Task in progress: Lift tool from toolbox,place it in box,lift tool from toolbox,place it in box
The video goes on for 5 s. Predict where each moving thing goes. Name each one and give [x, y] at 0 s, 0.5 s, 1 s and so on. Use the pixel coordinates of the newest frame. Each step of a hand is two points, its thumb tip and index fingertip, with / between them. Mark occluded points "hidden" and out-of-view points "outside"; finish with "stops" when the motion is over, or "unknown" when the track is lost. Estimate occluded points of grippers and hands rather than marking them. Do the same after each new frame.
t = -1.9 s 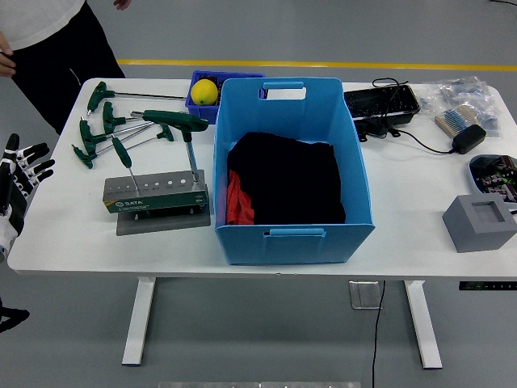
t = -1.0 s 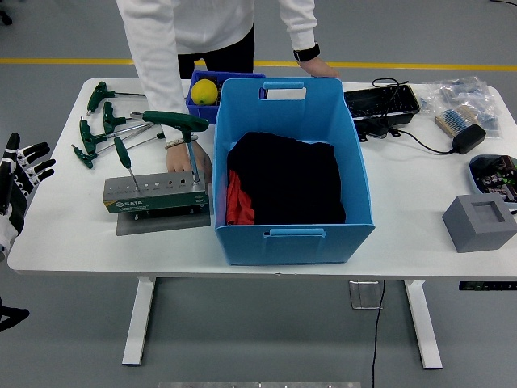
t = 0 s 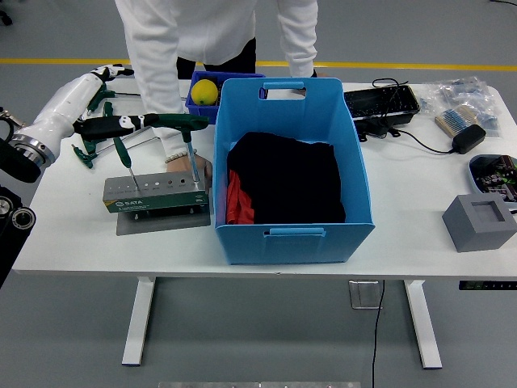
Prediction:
large green T-handle hex key: [183, 145] [183, 145] [183, 145] [183, 145] [183, 145] [183, 145] [183, 146] [183, 145] [186, 132] [187, 122] [189, 109]
left robot hand: [157, 118]/[132, 72] [211, 135]/[194, 83] [221, 147]/[204, 113] [211, 144]/[186, 113] [212, 143]/[182, 115] [213, 145]/[181, 118] [212, 144]/[179, 119] [213, 142]/[179, 116] [214, 126]/[182, 96] [211, 116]/[183, 80] [212, 95]/[184, 63]

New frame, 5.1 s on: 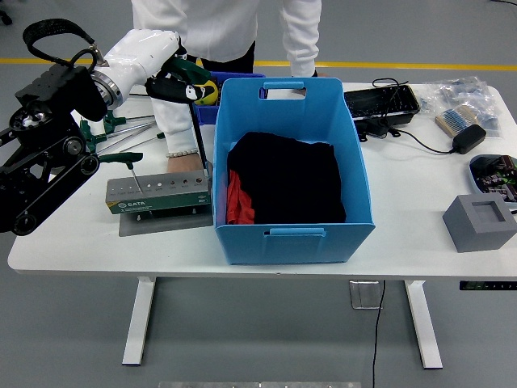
large green T-handle hex key: [190, 106] [192, 87] [221, 49] [278, 120] [291, 162] [287, 172] [308, 177] [309, 189] stops
left robot hand: [212, 90]/[184, 59] [214, 65]/[187, 35] [242, 27]/[212, 2] [304, 102]/[279, 71] [315, 145]/[297, 112] [309, 156]/[291, 124] [323, 141]/[313, 104] [313, 122]/[305, 75] [212, 70]/[190, 32] [118, 79]/[86, 53] [75, 125]/[48, 123]
human hand on the left: [211, 184]/[200, 190] [210, 183]/[199, 188] [197, 168]/[183, 177] [170, 174]/[158, 183] stops

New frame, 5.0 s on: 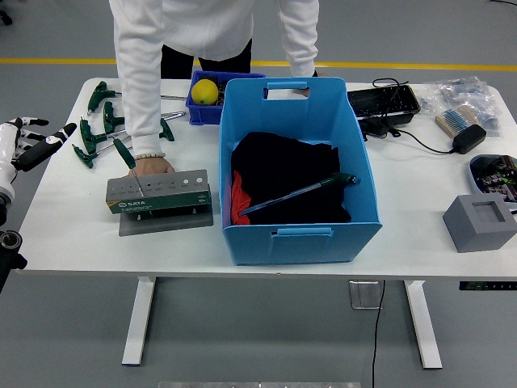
small green T-handle hex key: [128, 165] [128, 165] [128, 165] [130, 164] [132, 163] [131, 145] [128, 111] [188, 102] [268, 141] [291, 177] [290, 174]
left robot hand: [75, 125]/[48, 123] [81, 138]/[91, 173] [85, 152]/[118, 168] [98, 144]/[133, 161] [109, 131]/[148, 149] [103, 112]/[146, 126] [98, 61]/[146, 87] [183, 48]/[219, 82] [285, 95]/[290, 124] [303, 129]/[283, 127] [265, 130]/[247, 116]
right robot hand: outside outside outside outside outside outside outside outside [460, 381]/[481, 386] [461, 375]/[493, 386] [461, 376]/[493, 386]
human hand on the left: [174, 176]/[160, 186] [174, 176]/[160, 186] [174, 176]/[160, 186] [174, 176]/[160, 186] [174, 176]/[161, 186] [170, 175]/[158, 183] [167, 172]/[151, 179] [132, 83]/[113, 99] outside outside outside
human hand on the right: [301, 93]/[318, 97] [301, 93]/[318, 97] [301, 93]/[318, 97] [301, 93]/[318, 97] [301, 93]/[318, 97] [301, 93]/[318, 97] [309, 85]/[326, 91] [289, 70]/[300, 76] outside outside outside

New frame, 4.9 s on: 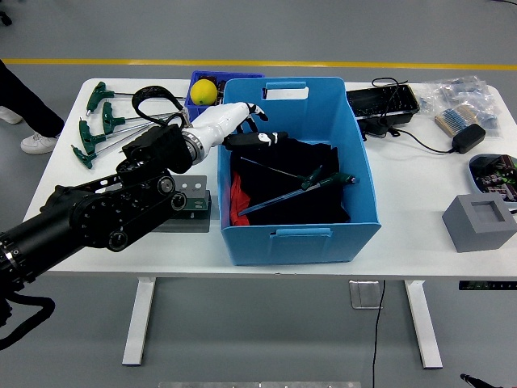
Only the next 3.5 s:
left robot hand: [287, 135]/[267, 119] [180, 110]/[168, 104] [33, 95]/[41, 103] [33, 107]/[68, 114] [63, 115]/[98, 120] [47, 113]/[82, 116] [30, 105]/[70, 106] [31, 107]/[70, 107]

